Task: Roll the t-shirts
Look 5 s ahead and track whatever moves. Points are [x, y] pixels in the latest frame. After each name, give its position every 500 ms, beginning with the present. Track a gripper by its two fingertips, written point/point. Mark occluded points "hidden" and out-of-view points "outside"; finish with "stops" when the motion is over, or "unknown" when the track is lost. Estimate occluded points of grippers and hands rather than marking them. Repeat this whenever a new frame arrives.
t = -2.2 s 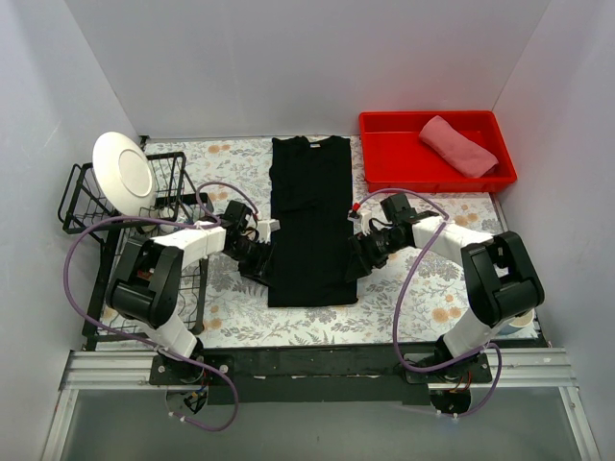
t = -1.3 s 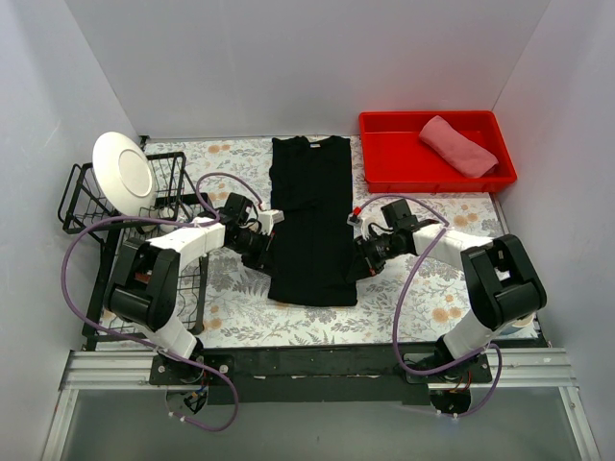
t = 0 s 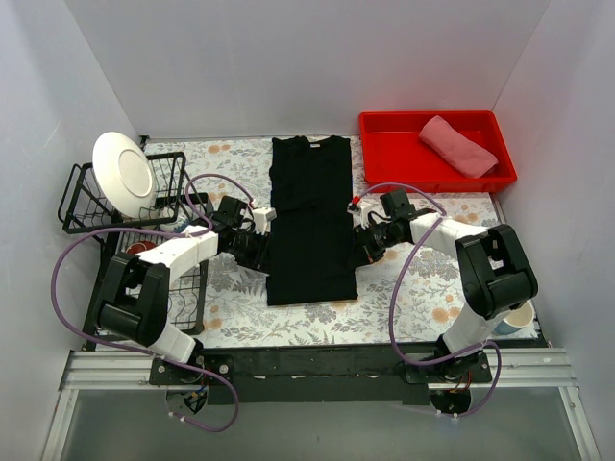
robot's left gripper: [267, 270]/[273, 272] [268, 273]/[274, 275] [272, 276]/[273, 276] [274, 261]/[276, 261] [272, 261]/[273, 262] [269, 240]/[281, 253] [288, 279]/[287, 304] [287, 290]/[286, 300] [291, 288]/[291, 290] [293, 280]/[293, 281] [287, 274]/[287, 274]
robot's right gripper: [348, 265]/[348, 265] [348, 265]/[348, 265] [348, 264]/[348, 264] [350, 259]/[350, 259] [352, 258]/[352, 258] [356, 243]/[364, 233] [362, 248]/[370, 235] [367, 268]/[373, 252] [347, 296]/[346, 271] [338, 294]/[337, 269] [334, 278]/[333, 273]

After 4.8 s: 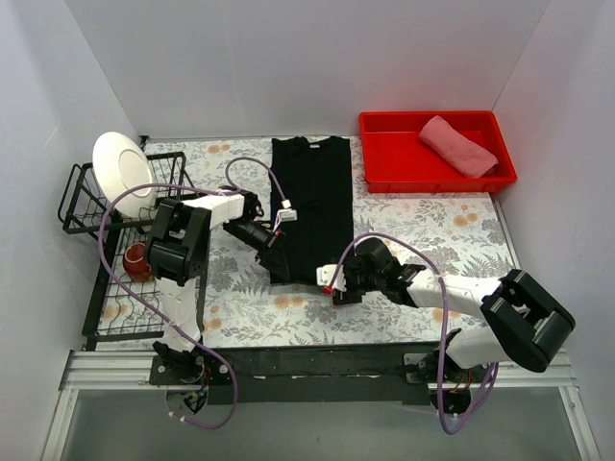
black t-shirt: [311, 212] [311, 212] [312, 214] [313, 213] [314, 216] [314, 220] [314, 225] stops
robot's left gripper: [290, 277]/[290, 277] [277, 264]/[280, 278] [288, 258]/[291, 290] [291, 274]/[289, 301] [293, 278]/[293, 280] [289, 297]/[289, 299] [287, 282]/[287, 284] [278, 277]/[278, 283] [284, 247]/[285, 274] [290, 272]/[291, 300] [289, 288]/[289, 290]
robot's right gripper: [335, 292]/[334, 270] [332, 271]/[332, 271] [338, 277]/[338, 277] [339, 278]/[339, 278] [342, 284]/[342, 284] [348, 290]/[348, 290] [346, 283]/[346, 283] [346, 281]/[346, 281] [348, 266]/[342, 249] [365, 252]/[372, 221] [350, 280]/[355, 249]

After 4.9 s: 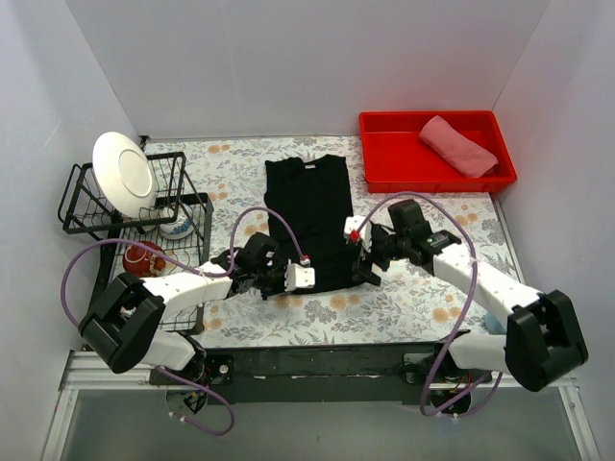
black t-shirt: [312, 226] [312, 222] [312, 220] [312, 219] [312, 220] [311, 221] [311, 223] [311, 224] [309, 236] [307, 247] [307, 250]
robot's left gripper: [290, 288]/[290, 290] [298, 272]/[298, 274] [294, 268]/[294, 269] [292, 270]/[292, 271] [279, 247]/[292, 267] [278, 221]/[294, 254] [279, 257]/[283, 291] [290, 274]/[290, 295] [285, 287]/[285, 290] [282, 303]/[282, 306] [278, 302]/[278, 305]
robot's right gripper: [352, 276]/[357, 245] [340, 282]/[346, 258] [340, 296]/[341, 267] [342, 282]/[343, 257] [339, 270]/[339, 270] [341, 273]/[341, 273] [342, 276]/[342, 276] [339, 275]/[339, 275] [338, 283]/[338, 283] [343, 297]/[343, 297] [337, 294]/[337, 294]

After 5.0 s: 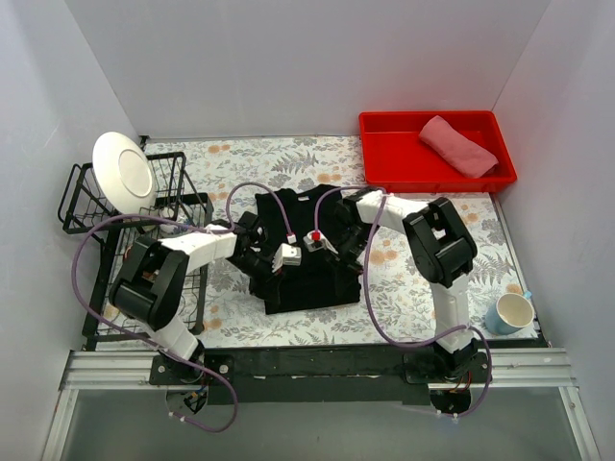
black t-shirt: [307, 250] [309, 246] [308, 244] [307, 244] [308, 241] [307, 236] [307, 236] [305, 234] [303, 232] [303, 233] [310, 249]
robot's left gripper: [278, 301]/[278, 304] [271, 287]/[273, 295] [278, 266]/[279, 291] [283, 285]/[282, 311] [290, 290]/[290, 294] [292, 279]/[293, 283] [290, 279]/[290, 282] [286, 267]/[287, 282] [283, 265]/[286, 294] [285, 274]/[285, 277] [285, 297]/[285, 300]
robot's right gripper: [337, 293]/[337, 293] [338, 285]/[338, 285] [337, 283]/[337, 283] [337, 283]/[337, 283] [339, 272]/[338, 265] [355, 300]/[351, 268] [342, 285]/[341, 253] [333, 262]/[333, 262] [336, 265]/[336, 263] [337, 270]/[337, 268] [347, 293]/[346, 291]

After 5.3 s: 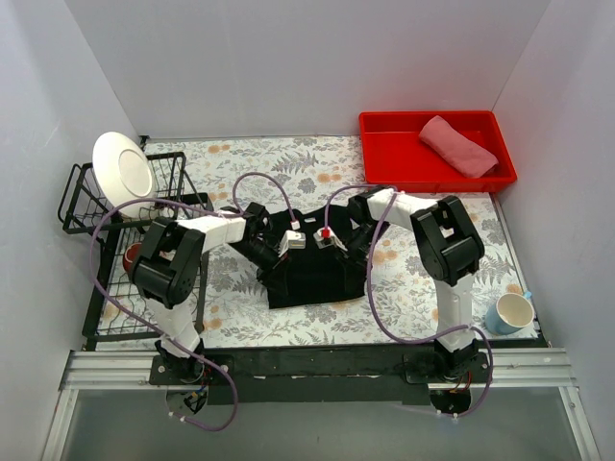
black t-shirt: [314, 257] [313, 255] [311, 253] [311, 253] [311, 253] [311, 253] [311, 252] [308, 248] [305, 245] stops
robot's left gripper: [286, 293]/[286, 295] [283, 288]/[285, 294] [238, 187]/[264, 209] [277, 264]/[282, 296] [279, 274]/[280, 300] [280, 281]/[280, 303] [285, 285]/[285, 290] [285, 280]/[285, 284] [285, 283]/[286, 286] [284, 283]/[284, 285] [276, 247]/[283, 268]
robot's right gripper: [346, 290]/[345, 288] [343, 286]/[343, 285] [342, 285]/[342, 284] [342, 284]/[342, 284] [342, 284]/[342, 284] [342, 284]/[342, 284] [342, 284]/[342, 283] [355, 260]/[355, 229] [342, 284]/[336, 257] [336, 280]/[331, 267] [323, 256]/[323, 256]

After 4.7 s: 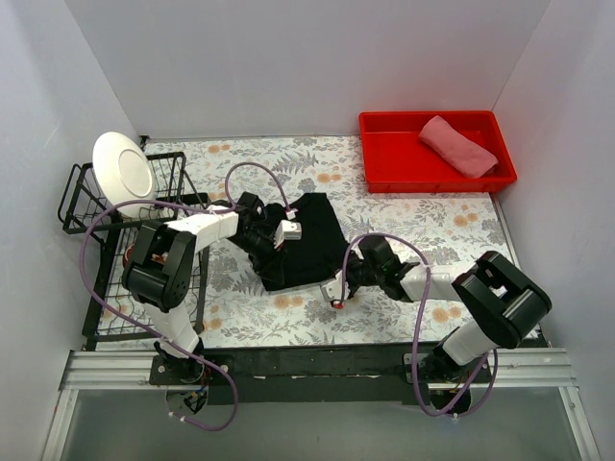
black t-shirt: [302, 244] [304, 243] [306, 246] [308, 262] [310, 272] [309, 269] [308, 265] [308, 263] [308, 259] stops
robot's left gripper: [284, 278]/[284, 283] [279, 260]/[284, 286] [281, 268]/[284, 285] [284, 285]/[285, 289] [282, 291]/[282, 294] [280, 284]/[281, 285] [269, 255]/[274, 264] [287, 284]/[286, 304] [290, 282]/[290, 284] stops
robot's right gripper: [330, 268]/[330, 267] [324, 264]/[324, 264] [331, 272]/[331, 272] [338, 283]/[338, 283] [340, 286]/[340, 286] [335, 276]/[335, 276] [333, 272]/[333, 272] [331, 269]/[331, 269] [332, 265]/[333, 263] [352, 266]/[354, 234] [337, 275]/[337, 247]

